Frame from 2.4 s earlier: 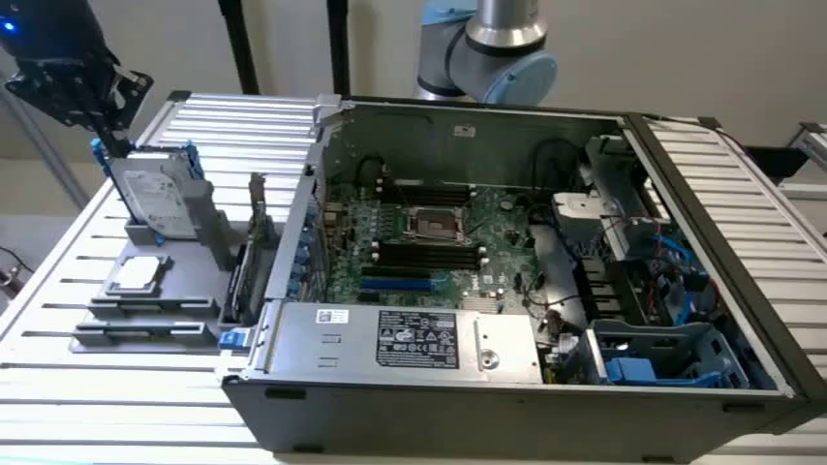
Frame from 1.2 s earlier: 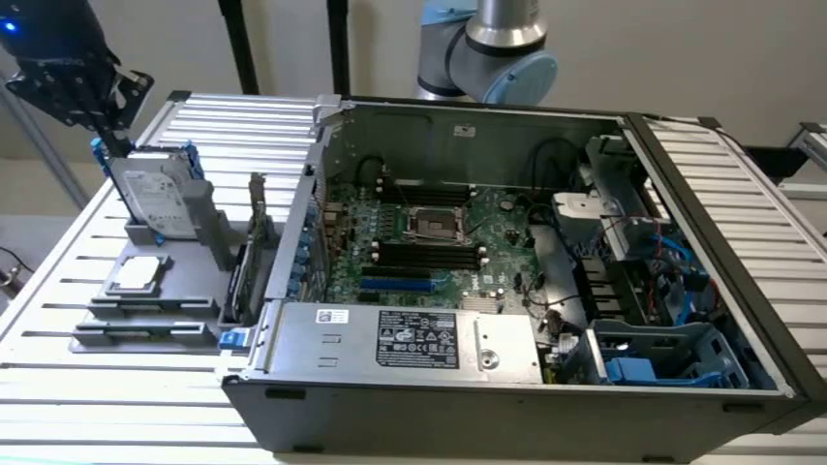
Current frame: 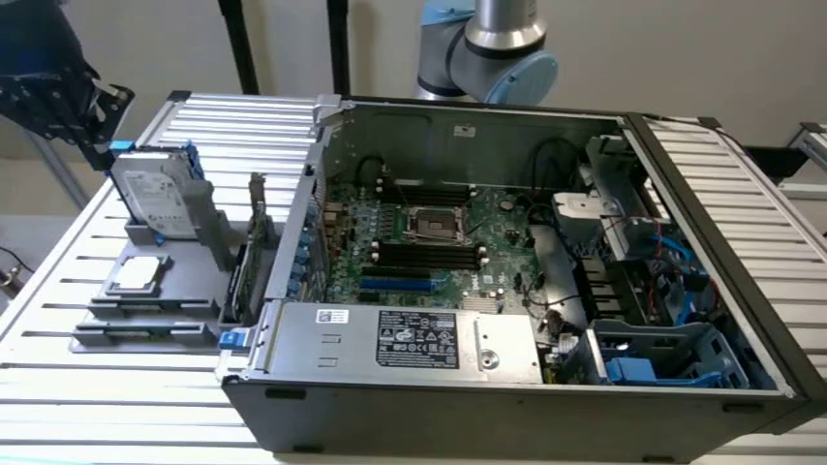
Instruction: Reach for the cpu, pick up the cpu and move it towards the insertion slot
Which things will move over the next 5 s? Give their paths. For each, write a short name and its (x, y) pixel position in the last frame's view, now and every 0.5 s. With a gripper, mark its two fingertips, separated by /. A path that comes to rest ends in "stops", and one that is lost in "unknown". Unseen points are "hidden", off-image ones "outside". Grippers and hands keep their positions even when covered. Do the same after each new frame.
gripper: (106, 164)/(106, 164) (98, 174)/(97, 174) (94, 180)/(93, 180) (92, 184)/(91, 184) (99, 185)/(83, 185) (107, 184)/(69, 184) (111, 185)/(59, 185) (115, 189)/(59, 190) (119, 195)/(64, 197) (122, 202)/(67, 204) (123, 211)/(70, 212)

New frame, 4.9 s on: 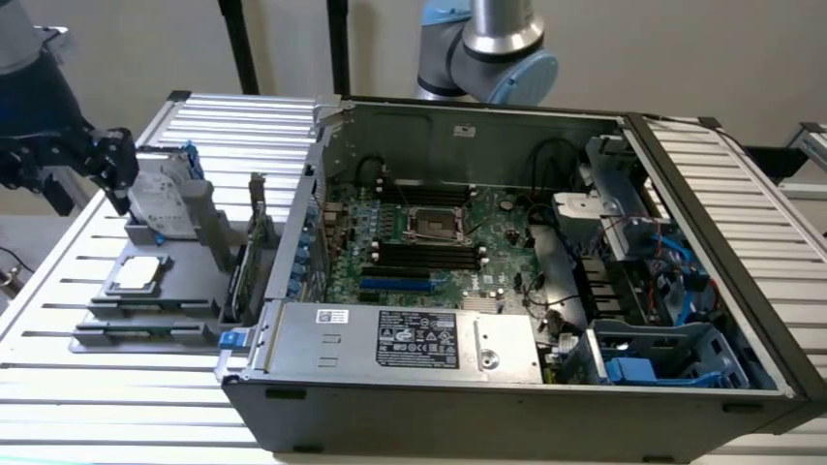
gripper: (123, 209)/(69, 210) (124, 219)/(71, 221) (126, 227)/(73, 229) (133, 234)/(80, 236) (138, 239)/(87, 241) (141, 244)/(91, 246) (146, 249)/(96, 251) (149, 254)/(100, 256) (152, 258)/(104, 260) (156, 262)/(107, 264) (161, 265)/(109, 266)

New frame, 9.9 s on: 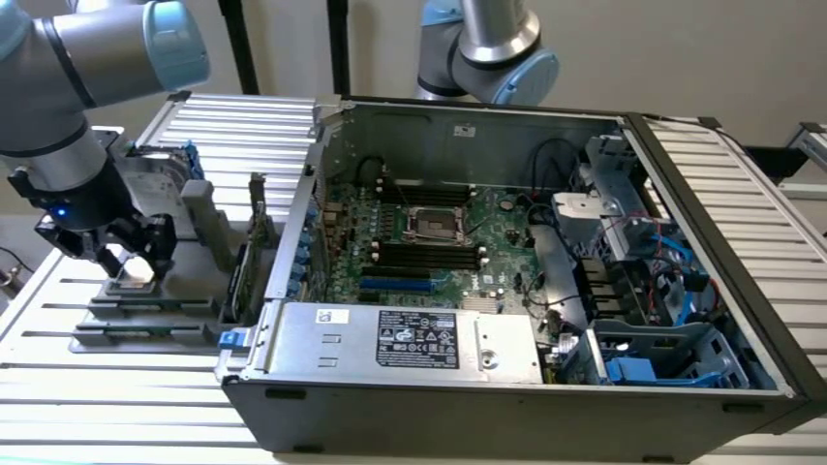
square silver CPU: (137, 273) (137, 273) (137, 273) (135, 271) (132, 266) (124, 255) (116, 243) (111, 230) (106, 216) (111, 203) (122, 191)
gripper: (162, 272)/(118, 272) (161, 272)/(119, 272) (159, 273)/(122, 273) (159, 273)/(122, 273) (155, 268)/(119, 268) (149, 257)/(110, 256) (142, 245)/(103, 245) (136, 233)/(95, 233) (131, 220)/(88, 219) (136, 207)/(93, 206) (149, 192)/(104, 192)

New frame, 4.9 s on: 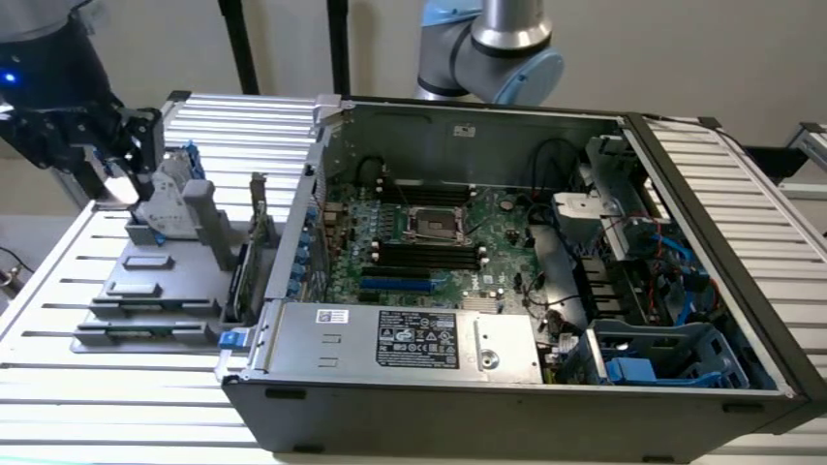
square silver CPU: (119, 192) (135, 184) (152, 174) (171, 164) (189, 154) (209, 144) (233, 138) (258, 134) (283, 130) (307, 128) (330, 129)
gripper: (146, 195)/(101, 195) (162, 185)/(116, 183) (182, 180)/(136, 178) (200, 168)/(153, 167) (218, 154)/(170, 152) (239, 145)/(191, 143) (263, 140)/(215, 138) (286, 136)/(239, 134) (310, 132)/(263, 130) (333, 131)/(287, 129) (356, 132)/(311, 130)

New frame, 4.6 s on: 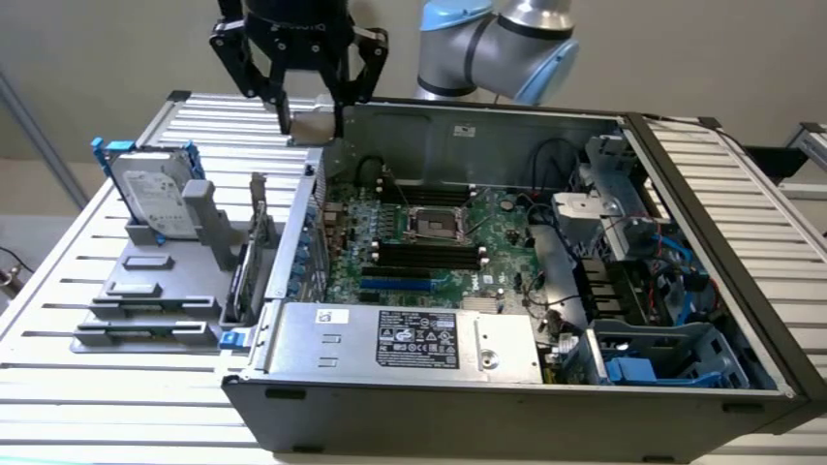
square silver CPU: (311, 128) (335, 129) (357, 129) (377, 130) (397, 131) (417, 131) (431, 130) (435, 126) (439, 121) stops
gripper: (338, 131)/(292, 129) (361, 132)/(315, 130) (384, 133)/(339, 131) (406, 135)/(362, 133) (427, 136)/(384, 135) (442, 135)/(401, 134) (451, 133)/(412, 131) (456, 128)/(418, 127) (458, 124)/(420, 123) stops

